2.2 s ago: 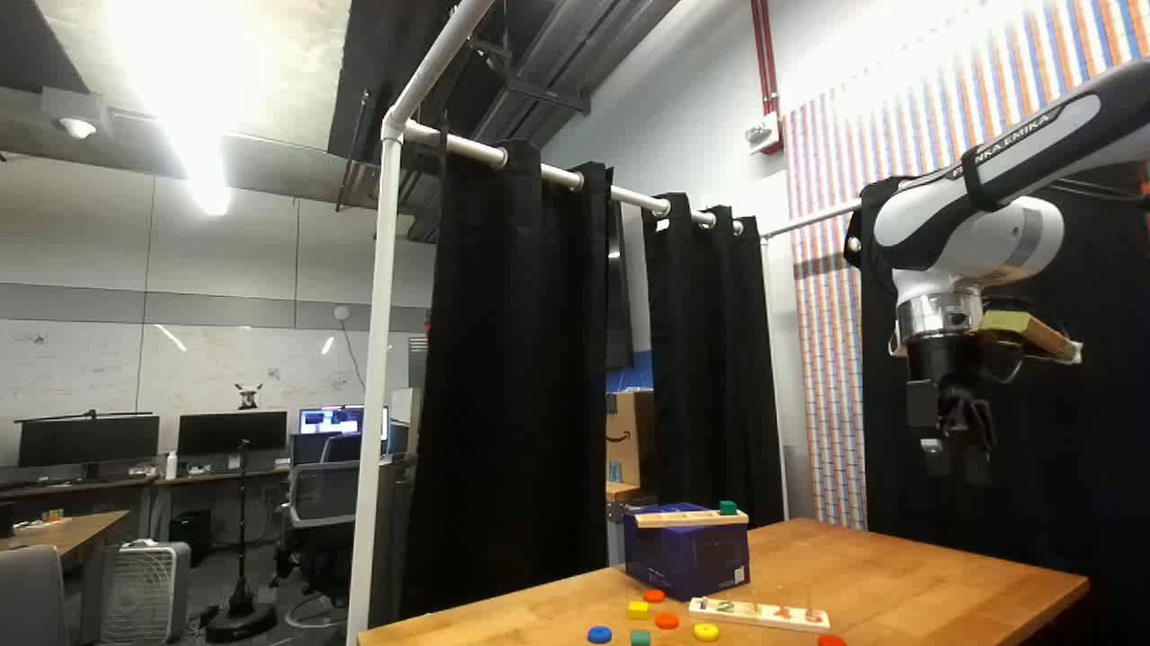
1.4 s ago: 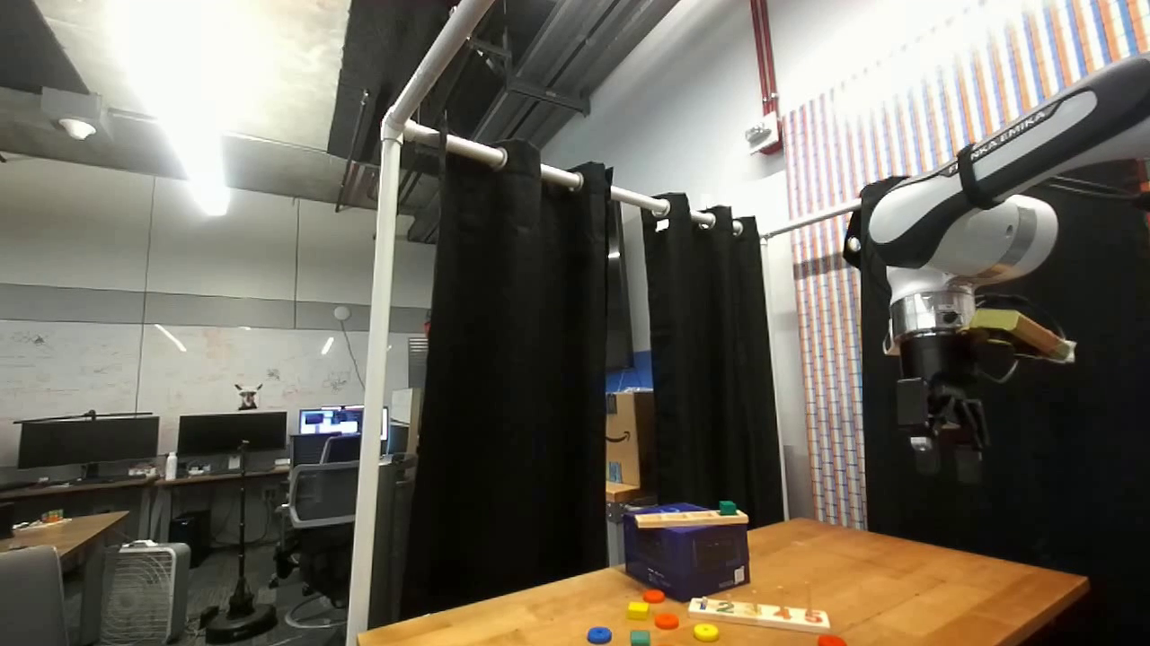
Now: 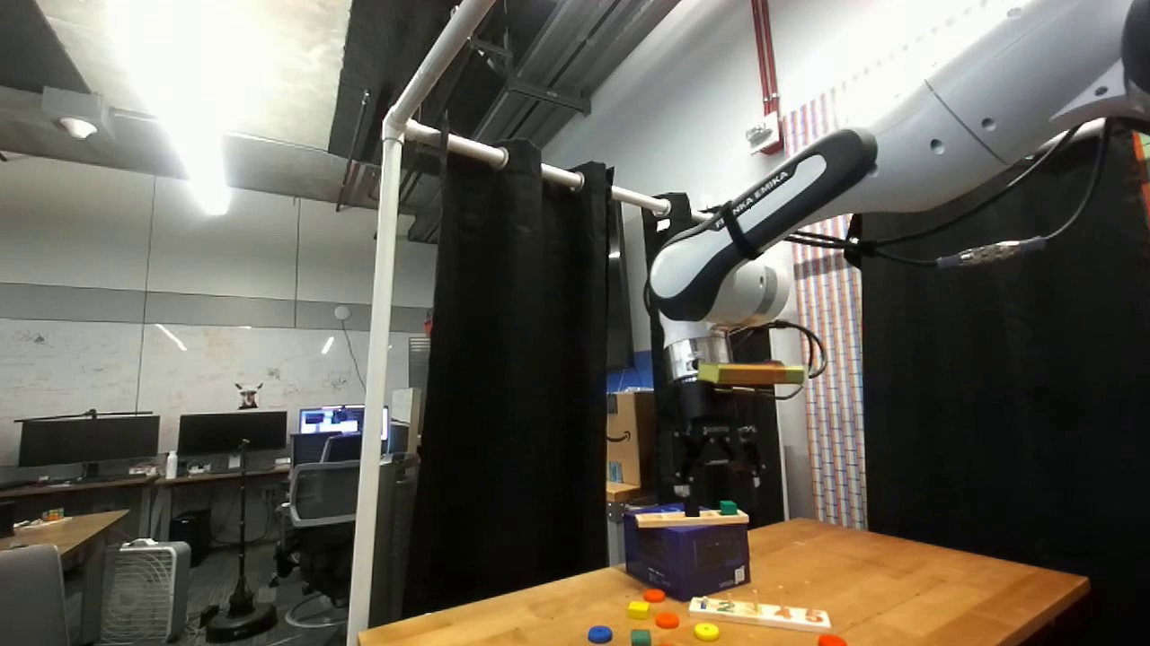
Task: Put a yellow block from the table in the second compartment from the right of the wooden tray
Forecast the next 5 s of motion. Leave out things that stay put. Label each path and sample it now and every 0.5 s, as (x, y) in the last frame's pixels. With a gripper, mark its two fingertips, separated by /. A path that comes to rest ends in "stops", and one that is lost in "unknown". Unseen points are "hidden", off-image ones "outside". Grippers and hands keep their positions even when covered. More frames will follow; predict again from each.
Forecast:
gripper: (752, 506)/(699, 515) (686, 557)/(637, 571) (660, 579)/(620, 602) (642, 618)/outside outside outside outside outside outside (590, 642)/outside (613, 517)/(599, 521)

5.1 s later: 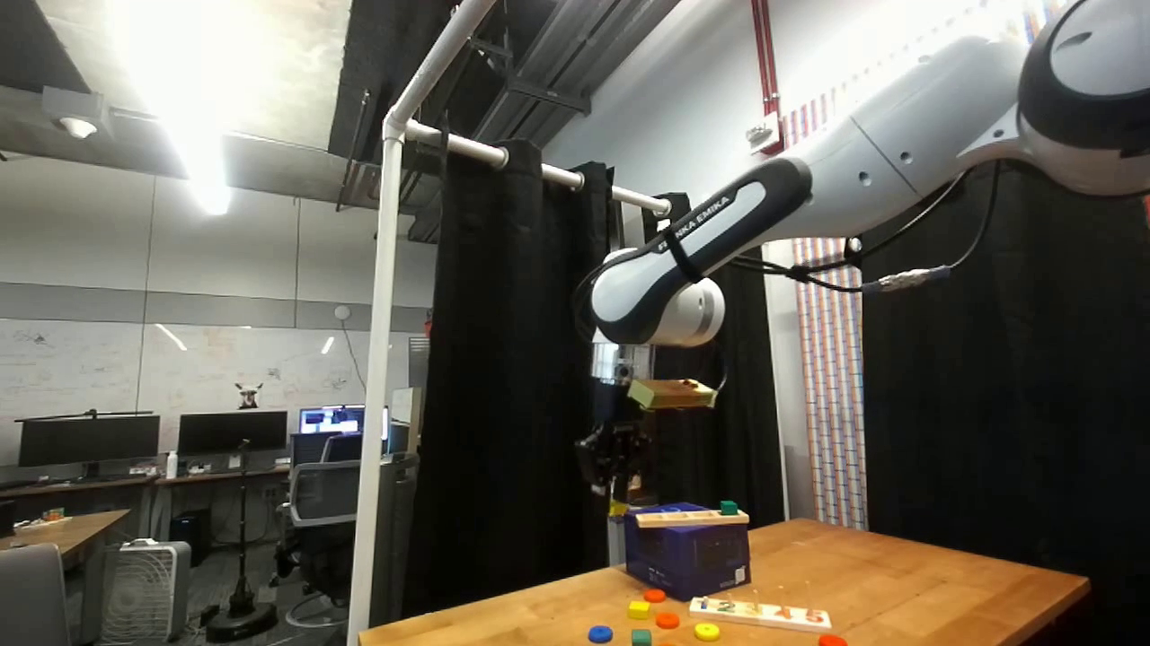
yellow block: (616, 508) (657, 502) (697, 495) (699, 506) (700, 508) (697, 496) (697, 491) (699, 499) (701, 505) stops
gripper: (619, 505)/(605, 509) (675, 474)/(660, 476) (703, 496)/(687, 497) (710, 522)/(694, 523) (702, 503)/(686, 504) (696, 489)/(681, 490) (706, 490)/(691, 491) (706, 499)/(691, 500) (709, 505)/(694, 506) (709, 509)/(695, 509) (717, 510)/(690, 511)

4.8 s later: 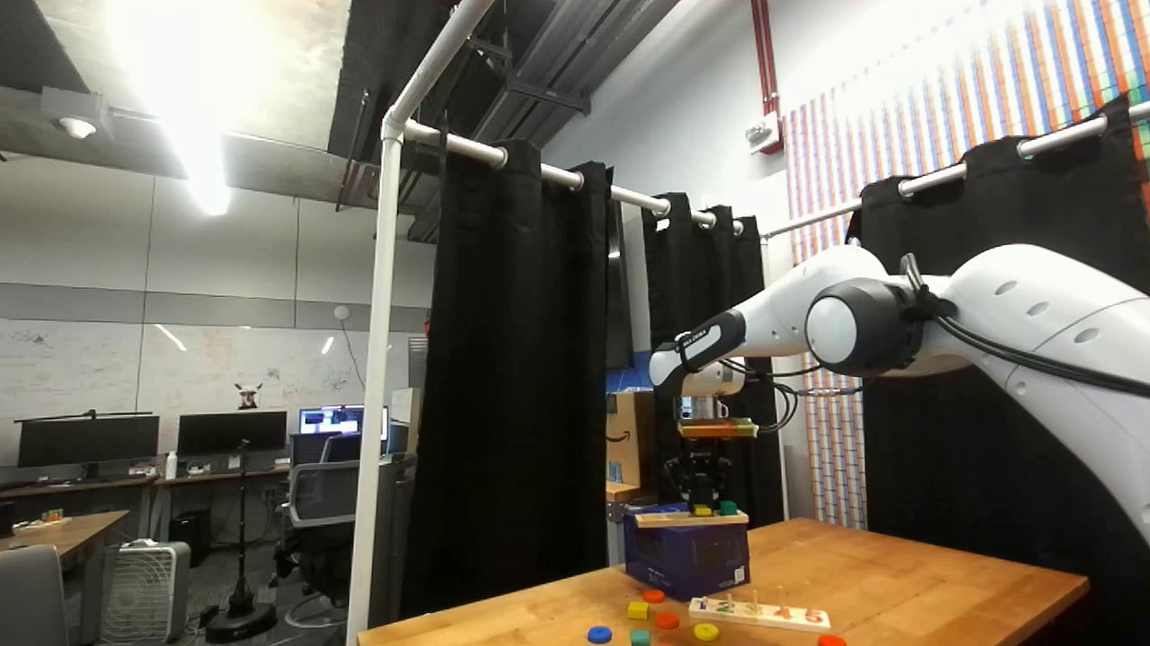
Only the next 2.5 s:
gripper: (711, 510)/(694, 511) (724, 506)/(684, 507) (723, 466)/(680, 467) (733, 405)/(687, 405) (765, 397)/(713, 397) (823, 455)/(767, 458)

